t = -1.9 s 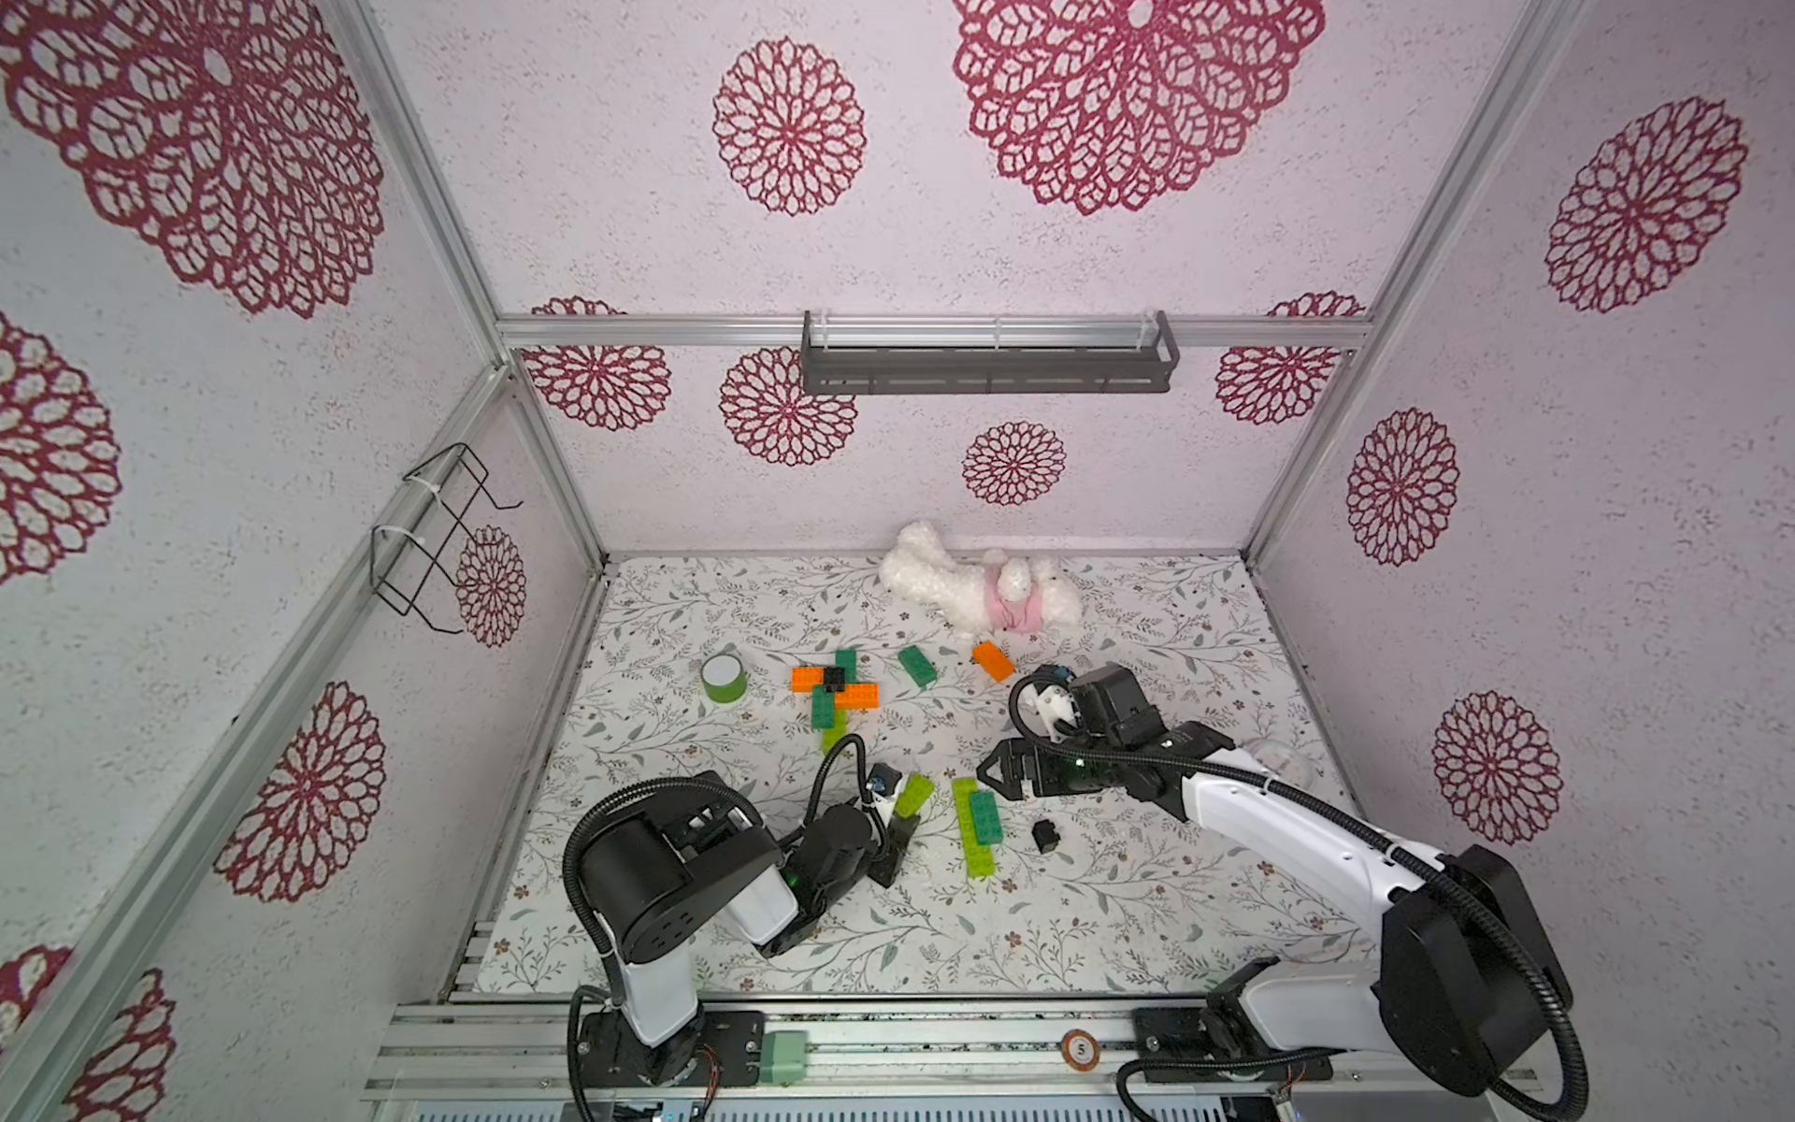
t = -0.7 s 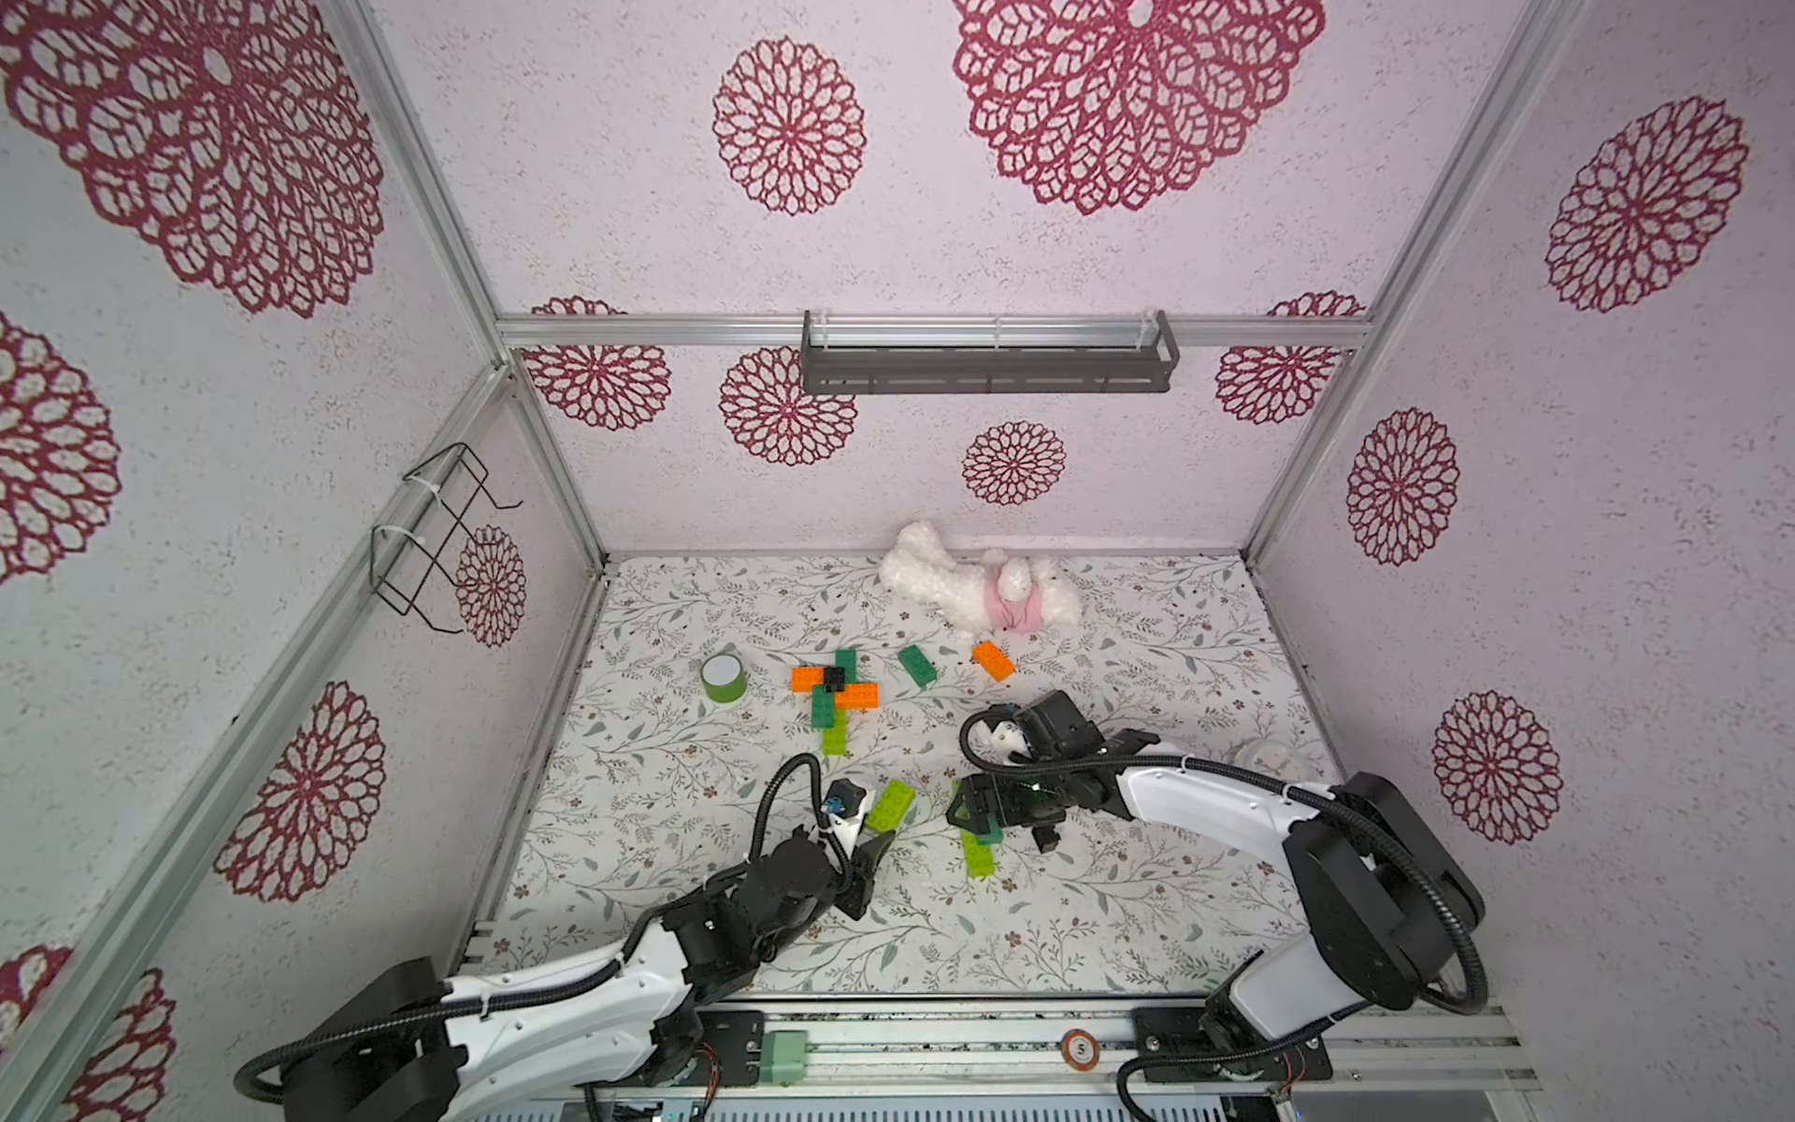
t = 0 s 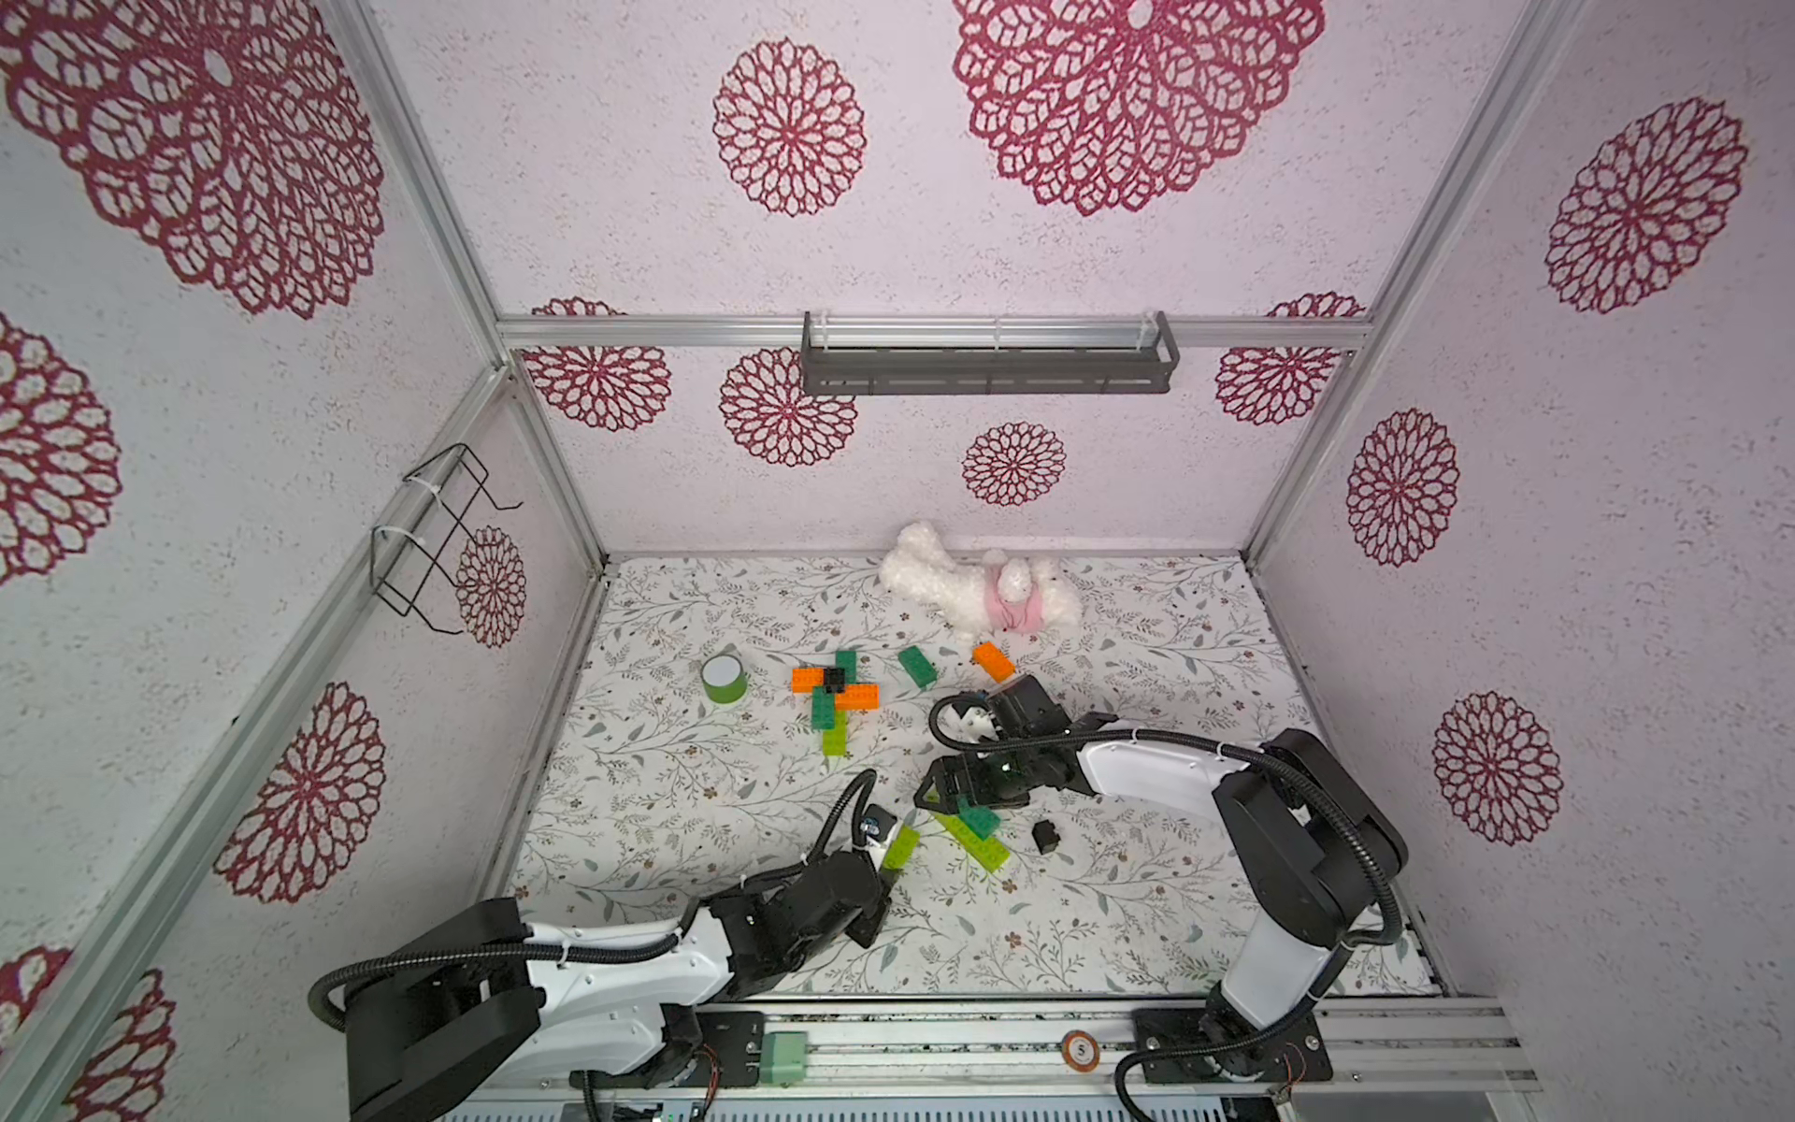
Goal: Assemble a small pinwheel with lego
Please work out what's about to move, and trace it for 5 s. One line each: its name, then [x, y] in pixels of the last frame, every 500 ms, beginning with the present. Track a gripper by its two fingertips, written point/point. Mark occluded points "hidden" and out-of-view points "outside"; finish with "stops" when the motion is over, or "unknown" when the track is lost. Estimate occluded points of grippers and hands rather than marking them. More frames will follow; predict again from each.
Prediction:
short lime brick: [900, 847] [919, 841] [938, 835] stops
robot's left gripper: [875, 859]/[896, 874] [918, 844]/[938, 861] [922, 841]/[942, 858] [922, 839]/[942, 856] [922, 841]/[941, 858] [924, 840]/[944, 857] [926, 838]/[946, 854] [925, 838]/[946, 854] [927, 838]/[948, 854] [927, 837]/[950, 854] [914, 825]/[952, 851]
robot's right gripper: [917, 799]/[965, 795] [941, 787]/[990, 782] [953, 801]/[1001, 793] [957, 803]/[1003, 795] stops

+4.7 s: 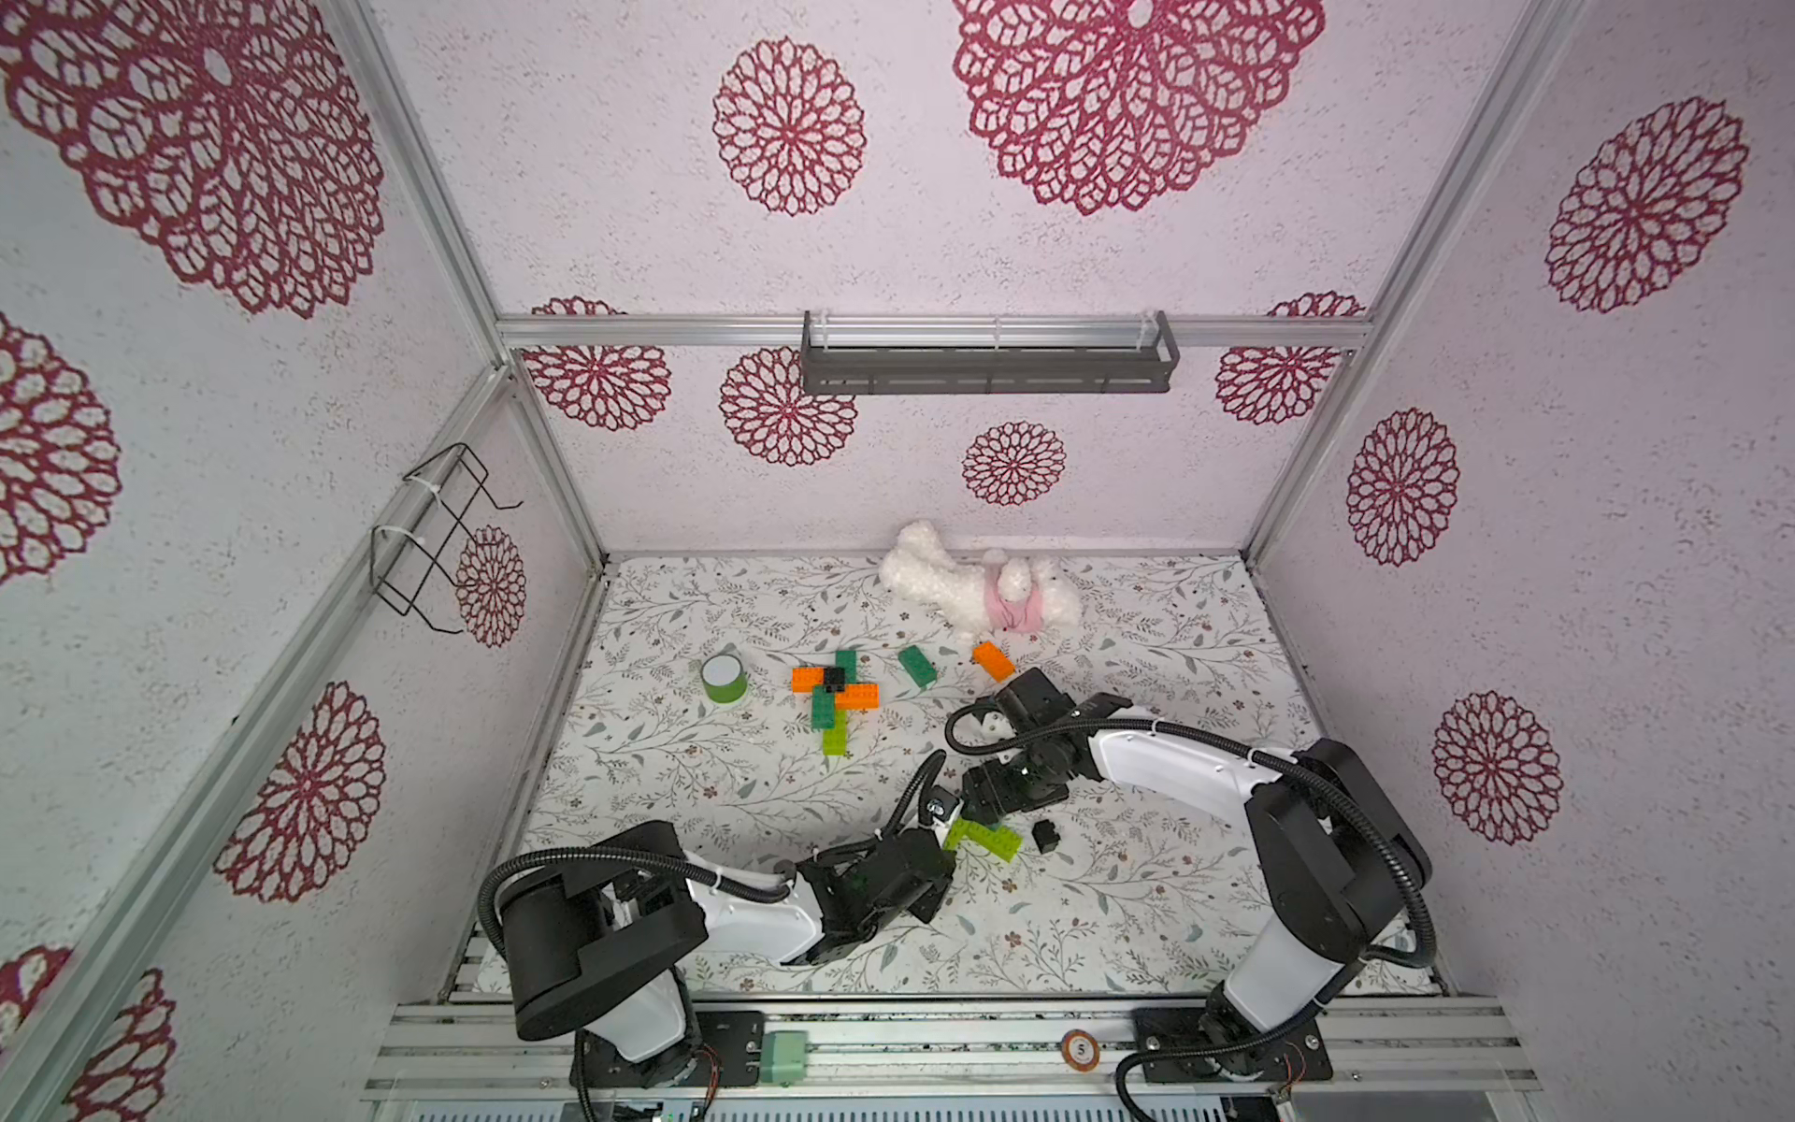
dark green brick: [917, 665] [917, 665] [917, 665] hidden hidden hidden hidden hidden hidden [888, 674] [869, 735]
robot's left gripper: [924, 835]/[952, 854] [897, 818]/[941, 845] [816, 766]/[887, 773] [910, 706]/[969, 699] [898, 695]/[944, 684] [900, 682]/[937, 673] [903, 680]/[931, 673] [905, 677]/[926, 672] [913, 649]/[937, 645] [862, 703]/[887, 706] [852, 751]/[876, 756]
robot's right gripper: [965, 811]/[1011, 797] [960, 806]/[1011, 790] [993, 730]/[1053, 725] [1024, 728]/[1086, 729] [1024, 771]/[1082, 771] [1022, 780]/[1078, 779] [1014, 784]/[1068, 782] [1015, 785]/[1067, 783] [993, 816]/[1037, 809] [983, 854]/[995, 852] [989, 859]/[998, 857]

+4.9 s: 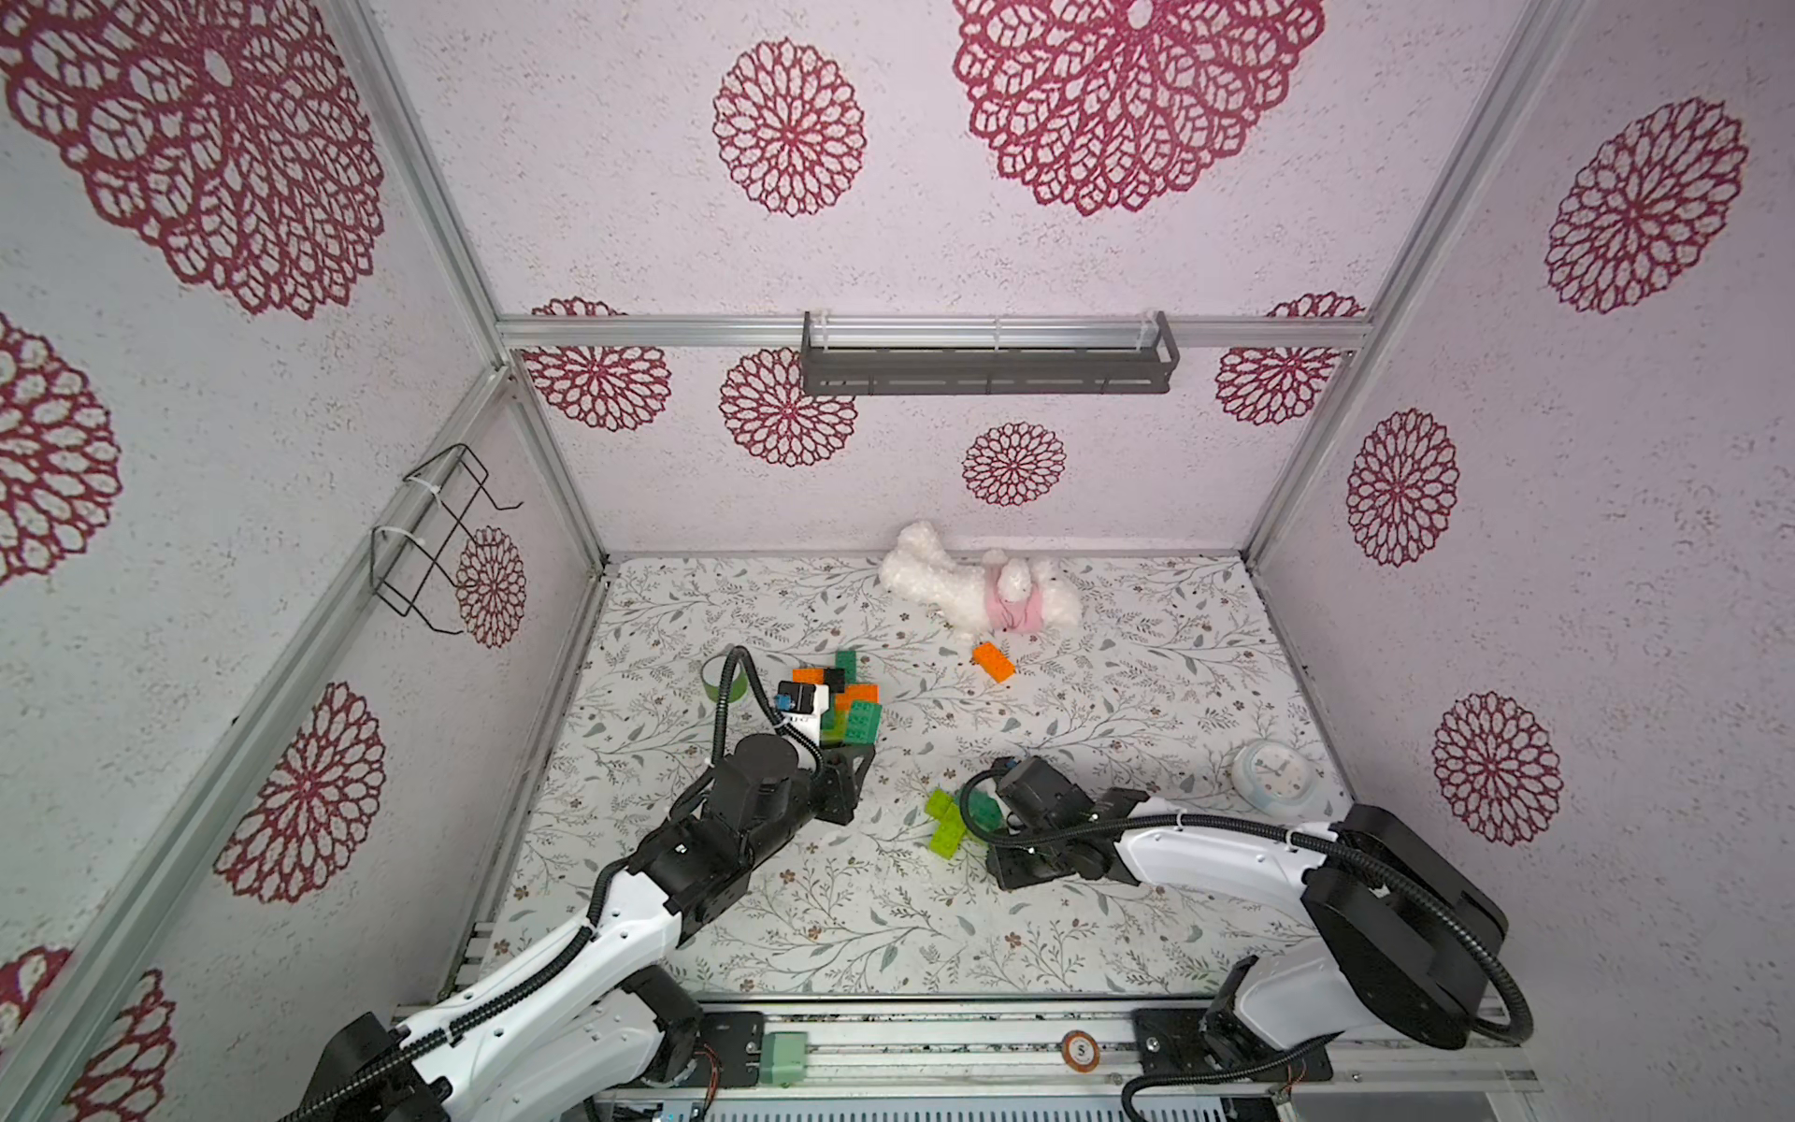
short lime brick: [948, 833] [964, 835] [977, 835] [982, 832] [984, 831] [985, 830] [986, 830] [987, 830] hidden hidden hidden
dark green brick: [861, 724] [901, 782] [920, 825] [914, 838] [920, 837] [936, 839] [946, 840] [957, 841] stops
robot's left gripper: [849, 745]/[872, 750] [885, 789]/[909, 798] [902, 842]/[924, 857] [886, 857]/[908, 870] [896, 859]/[919, 872] [914, 873]/[937, 888] [927, 869]/[950, 882] stops
robot's right gripper: [987, 864]/[997, 862] [1007, 818]/[1016, 817] [997, 798]/[1006, 797] [994, 784]/[1004, 783] [993, 773]/[1002, 771] [995, 788]/[1004, 787] [976, 799]/[993, 796] [968, 821]/[998, 812] stops

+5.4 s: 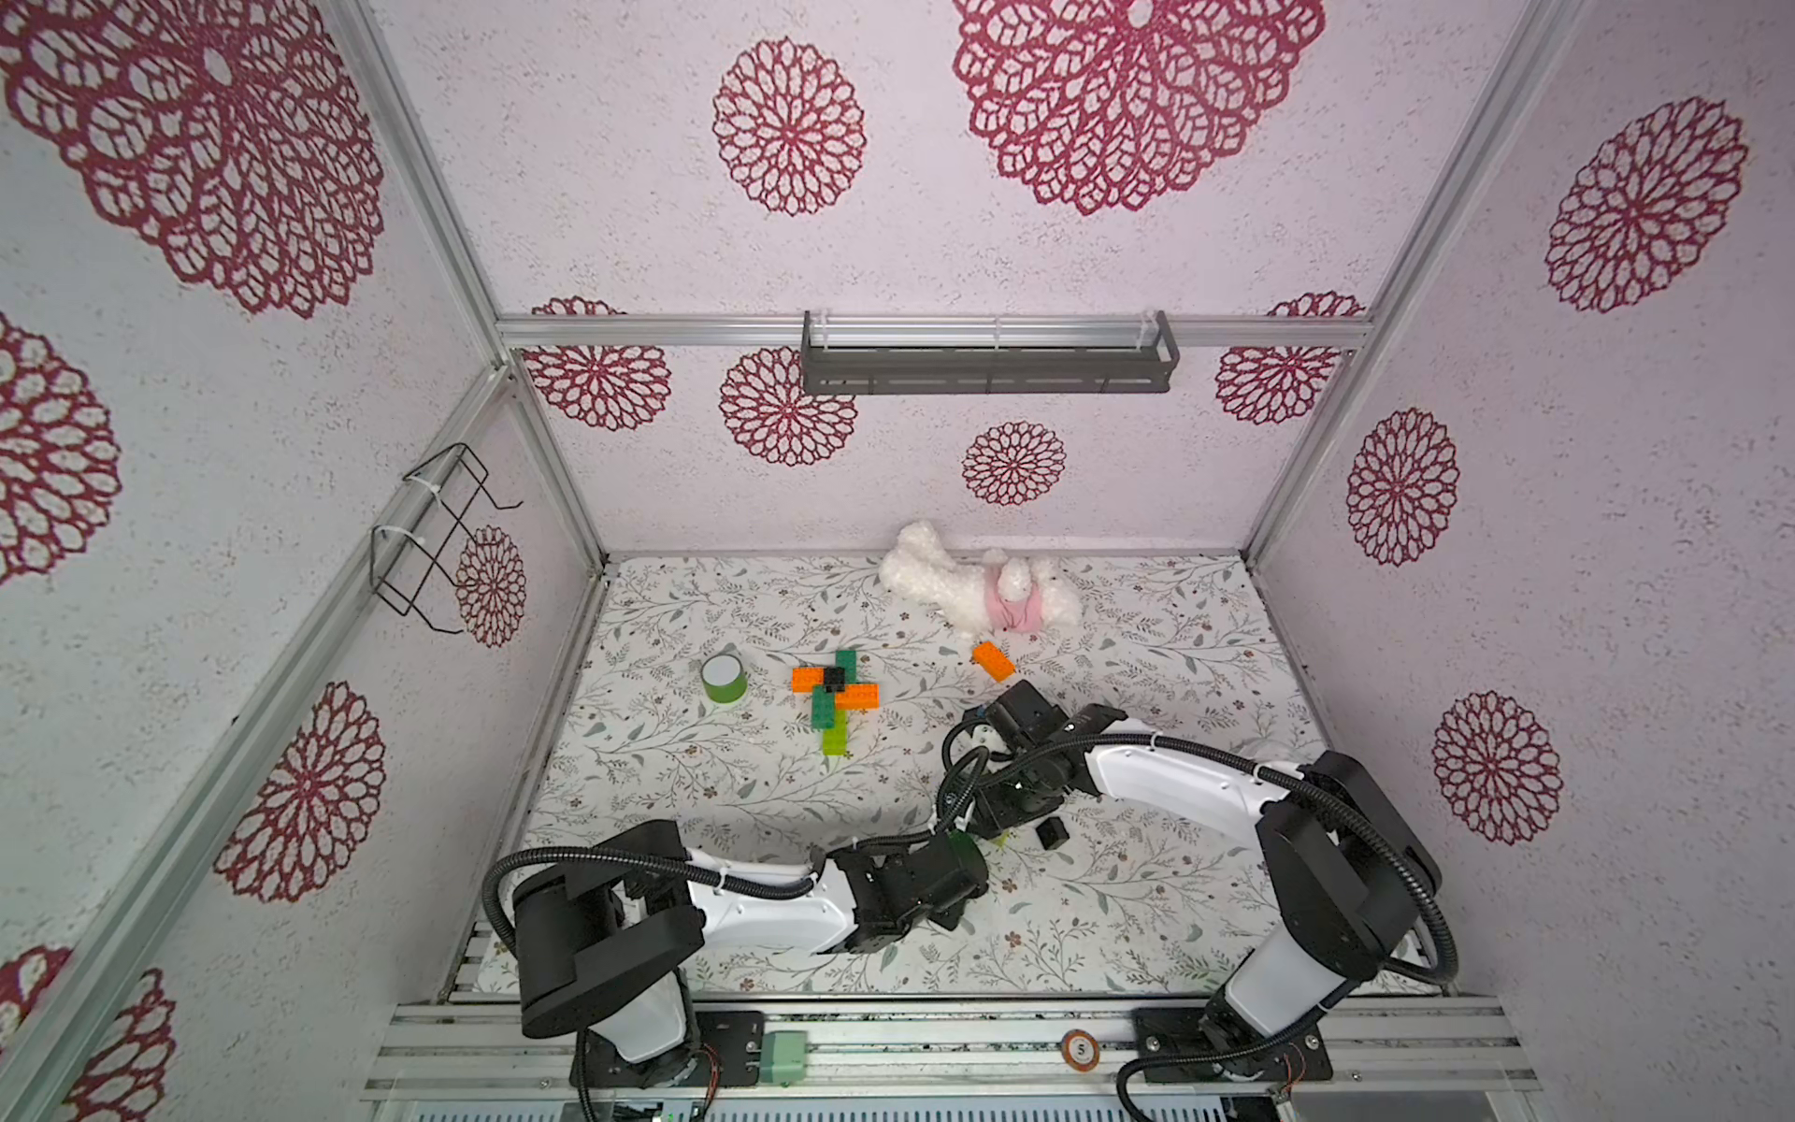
orange brick: [990, 659] [990, 659] [990, 659] [990, 659] [990, 659] [990, 659] [990, 659] [990, 659] [990, 659] hidden [968, 724]
robot's left gripper: [938, 859]/[963, 872] [934, 857]/[968, 874] [889, 852]/[944, 877] [821, 825]/[880, 834] [808, 828]/[867, 832] [828, 823]/[881, 825] [835, 779]/[896, 775] [831, 757]/[895, 747] [824, 764]/[891, 753] stops
robot's right gripper: [963, 826]/[999, 810] [963, 826]/[999, 810] [962, 826]/[998, 809] [961, 826]/[1001, 806] [952, 806]/[995, 787] [1002, 792]/[1016, 790] [998, 697]/[1043, 696] [971, 668]/[1011, 665] [984, 668]/[1009, 667] [990, 691]/[1008, 689] [962, 735]/[980, 734]

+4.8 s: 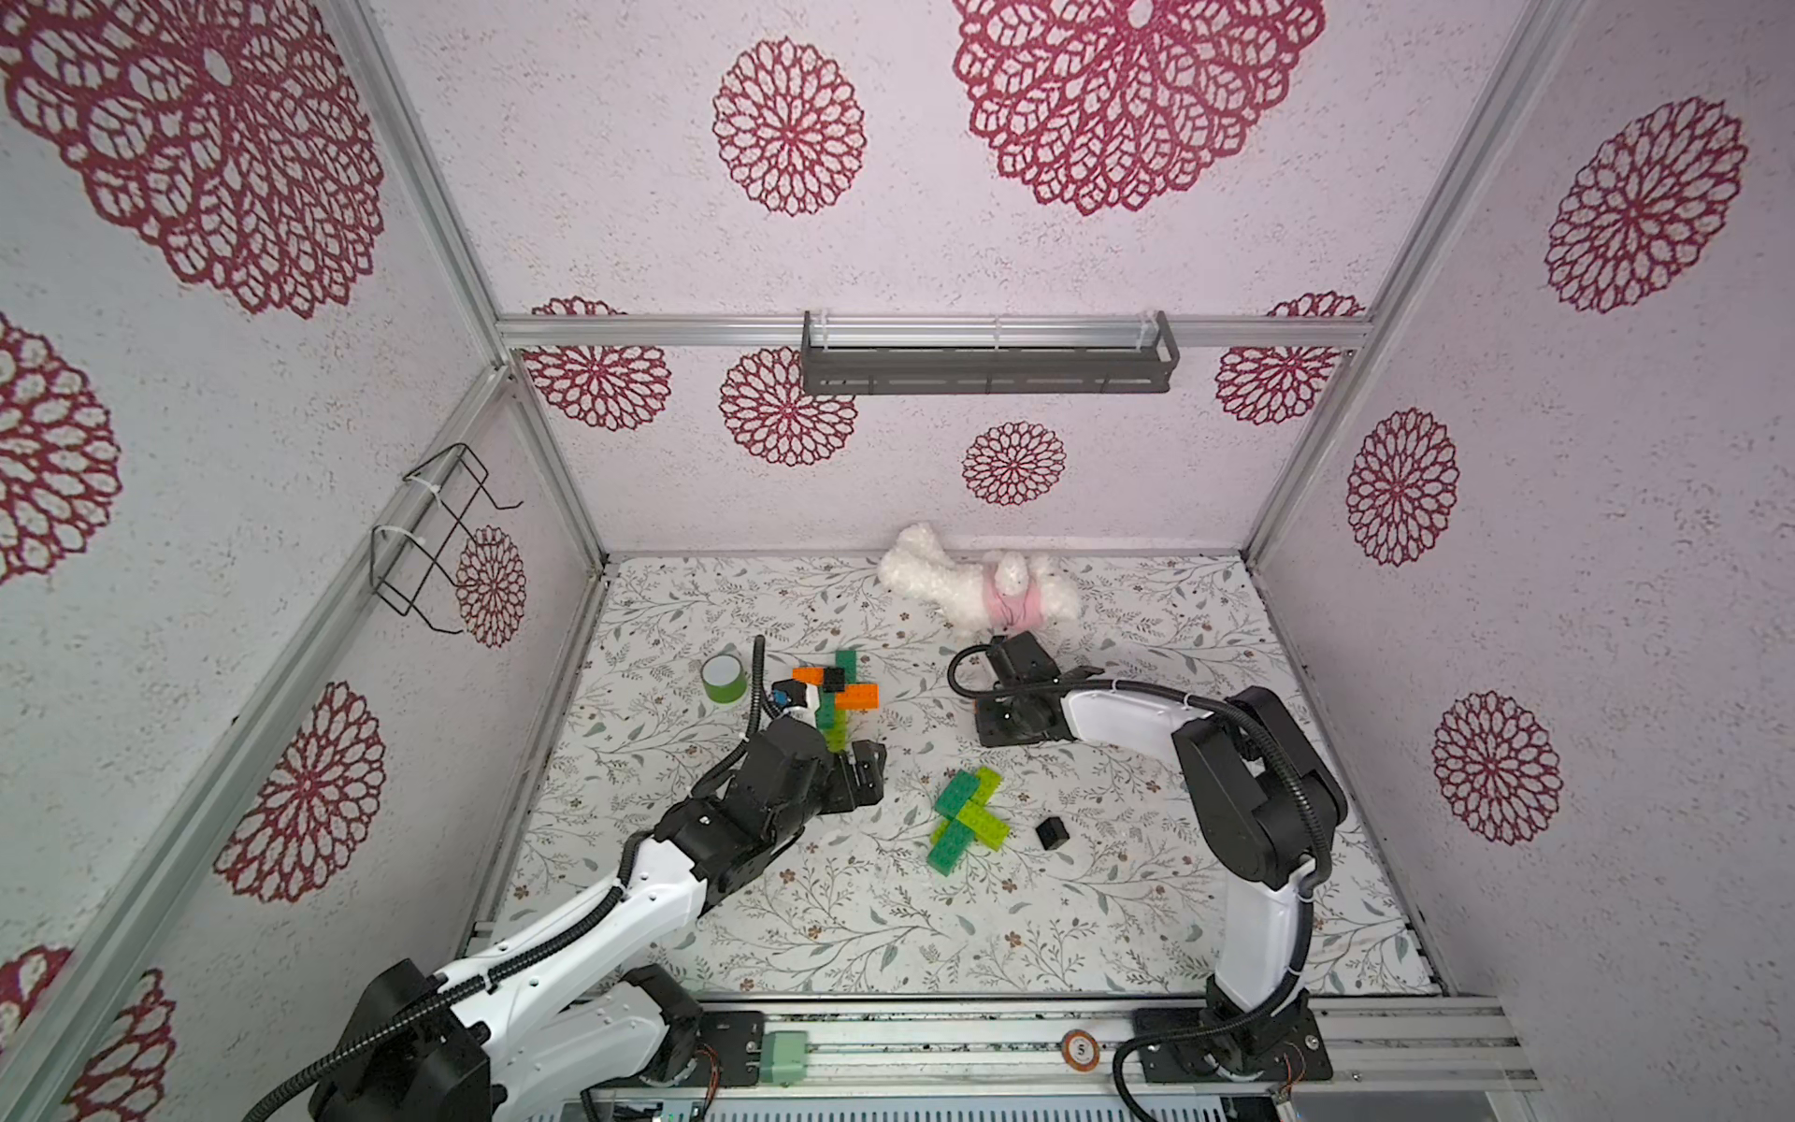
orange brick: hidden hidden hidden [938, 727] [941, 724] [945, 724] [940, 718] [928, 724] [864, 785] [881, 846] [926, 870]
robot's left gripper: [815, 760]/[882, 750] [816, 769]/[883, 760] [823, 773]/[888, 765] [859, 759]/[920, 761] [898, 739]/[948, 754] [913, 741]/[947, 754] [924, 735]/[944, 742] [910, 742]/[932, 750] [845, 805]/[869, 811] [858, 866]/[882, 875] [902, 879]/[923, 895]
robot's right gripper: [980, 725]/[999, 724] [945, 740]/[973, 739] [924, 737]/[961, 737] [957, 711]/[992, 716] [990, 743]/[1038, 748] [1002, 755]/[1054, 759] [1004, 758]/[1057, 762] [986, 783]/[1039, 787] [948, 784]/[997, 791] [908, 767]/[954, 771] [924, 756]/[969, 761]

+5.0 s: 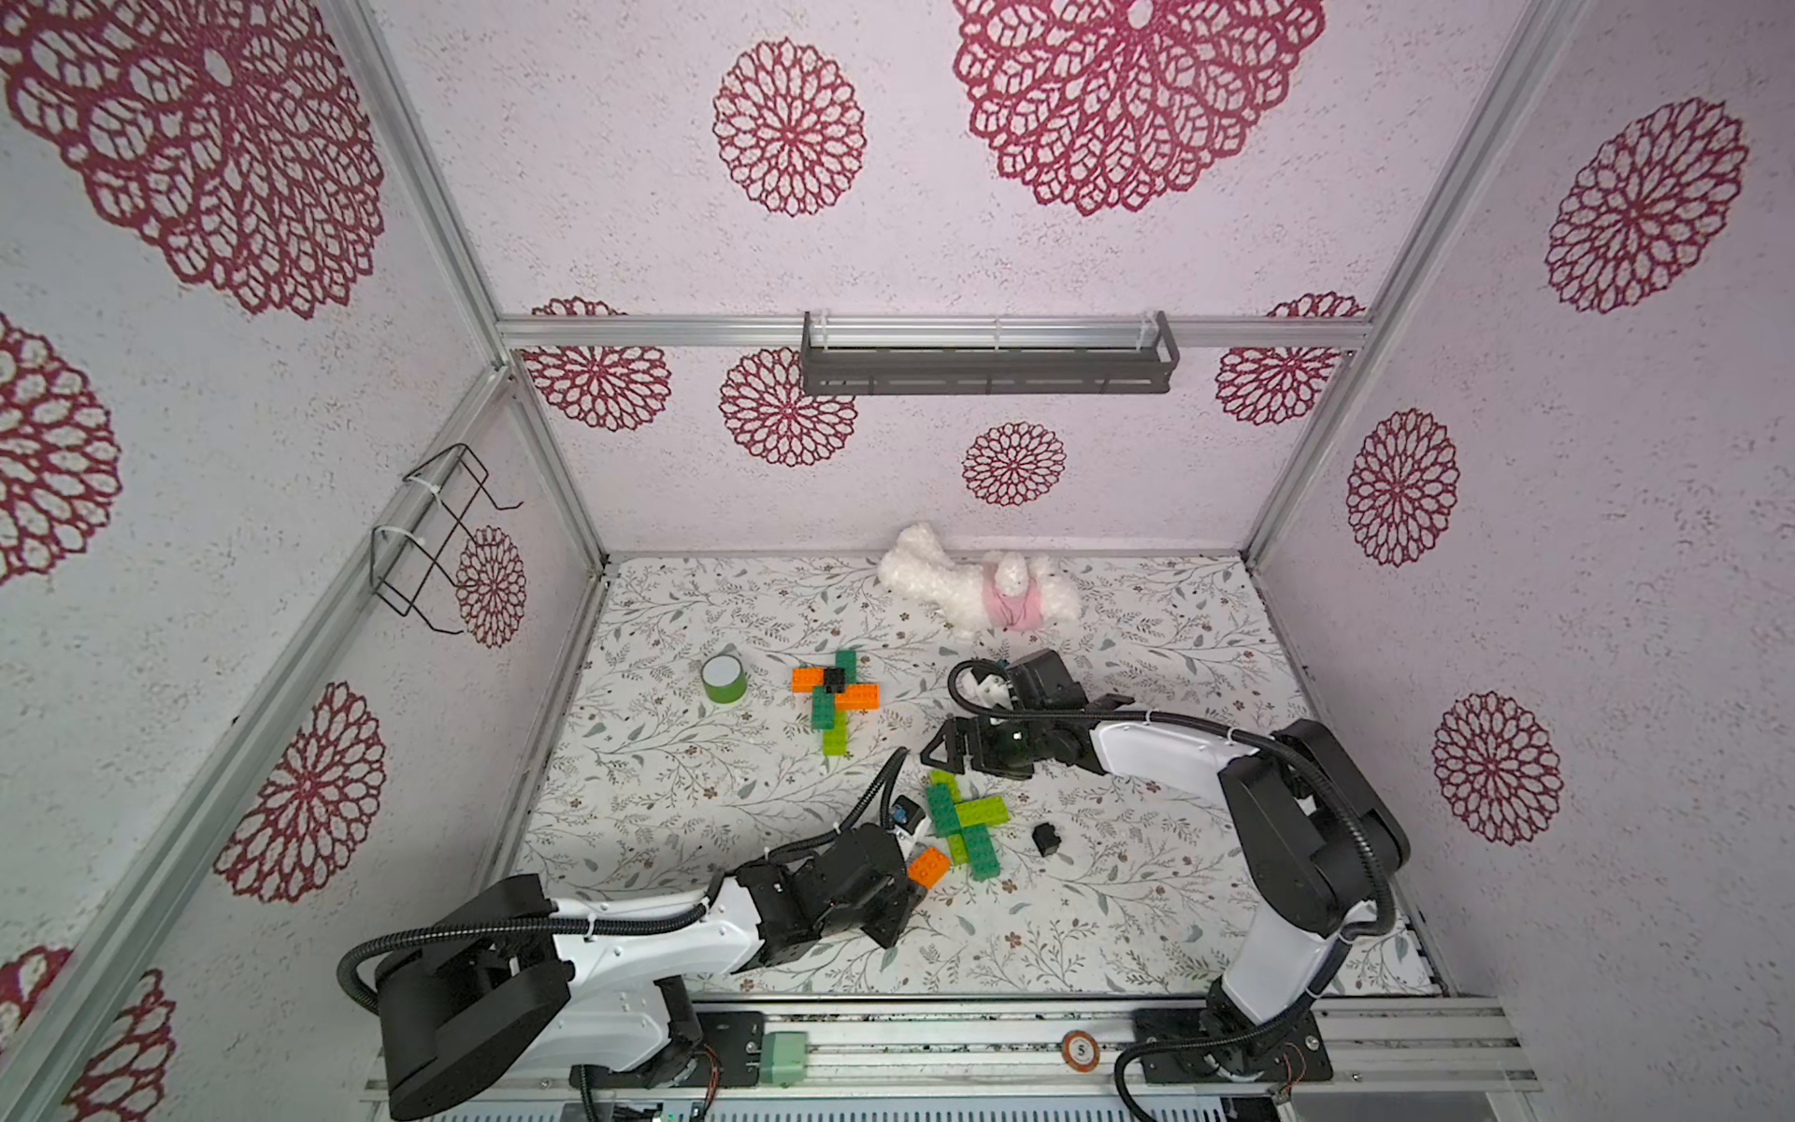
orange brick: [926, 870] [948, 864] [956, 858] [954, 850] stops
robot's left gripper: [902, 879]/[923, 895] [921, 867]/[939, 887] [929, 861]/[947, 881] [927, 857]/[945, 876] [928, 851]/[946, 870] [929, 849]/[947, 867] [930, 848]/[949, 866] [932, 843]/[951, 862] [932, 843]/[951, 861] [929, 840]/[952, 861] [893, 811]/[942, 848]
robot's right gripper: [924, 756]/[969, 761] [968, 776]/[1015, 781] [973, 783]/[1021, 788] [966, 797]/[1010, 799] [971, 816]/[984, 816] [966, 827]/[970, 827] [963, 827]/[966, 827] [964, 828]/[967, 827] [965, 828]/[967, 828] [963, 828]/[965, 828] [947, 813]/[960, 813]

